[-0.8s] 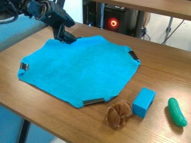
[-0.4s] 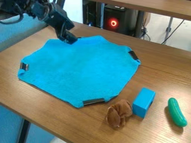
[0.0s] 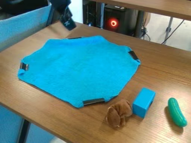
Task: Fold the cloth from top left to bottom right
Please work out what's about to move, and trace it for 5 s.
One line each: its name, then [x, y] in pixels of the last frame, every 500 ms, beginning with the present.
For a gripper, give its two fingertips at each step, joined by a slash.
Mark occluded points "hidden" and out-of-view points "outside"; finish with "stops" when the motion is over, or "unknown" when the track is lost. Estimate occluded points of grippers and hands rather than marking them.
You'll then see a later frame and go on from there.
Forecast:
black robot gripper: [73, 28]/[66, 25] [74, 29]/[69, 25] [76, 31]/[71, 26] [77, 33]/[73, 28] [78, 36]/[74, 31] [79, 41]/[75, 36] [78, 41]/[76, 38] [77, 40]/[76, 39] [76, 37]/[74, 36] [77, 33]/[76, 32] [84, 47]/[82, 46]

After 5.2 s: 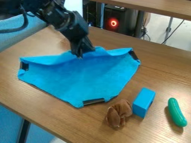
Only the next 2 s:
blue cloth with black tape: [81, 73] [83, 77] [82, 81] stops
black robot gripper: [87, 54]/[85, 53] [94, 77]/[92, 77] [95, 93]/[94, 92] [91, 80]/[84, 76] [89, 72]/[79, 67]

